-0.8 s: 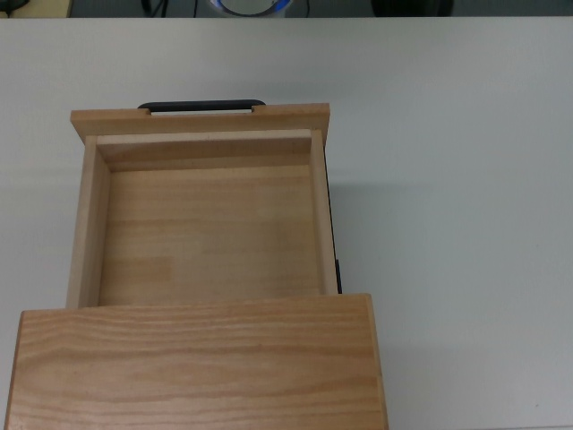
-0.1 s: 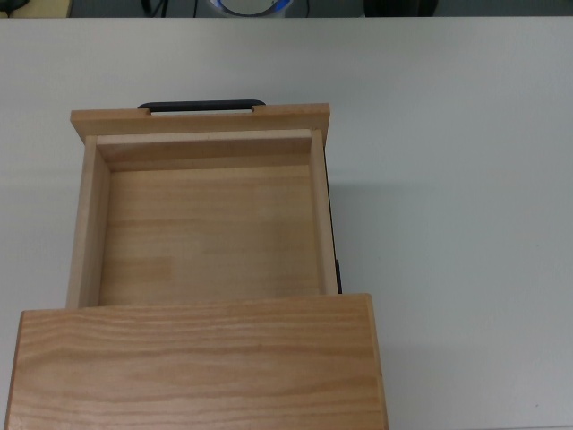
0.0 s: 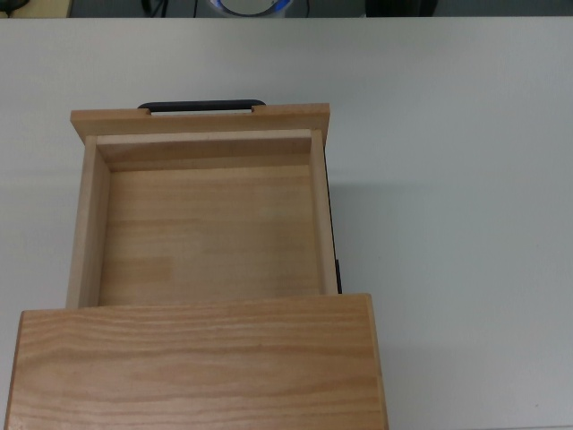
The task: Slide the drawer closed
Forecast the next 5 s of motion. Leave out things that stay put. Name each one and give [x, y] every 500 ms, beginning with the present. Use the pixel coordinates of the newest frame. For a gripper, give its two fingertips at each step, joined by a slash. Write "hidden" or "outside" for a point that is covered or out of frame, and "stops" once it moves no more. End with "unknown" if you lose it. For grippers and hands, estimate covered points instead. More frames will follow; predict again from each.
wooden drawer with black handle: [205, 216] [205, 216] [205, 218] [203, 259] [202, 316] [201, 367] [200, 403] [200, 409] stops
gripper: outside [177, 33]/[178, 33] [195, 106]/[196, 106] [198, 153]/[199, 153] [194, 218]/[194, 218] [188, 261]/[189, 261] [188, 305]/[189, 305] [172, 270]/[173, 270] [196, 67]/[198, 67] [153, 9]/[196, 13] outside/[191, 8]

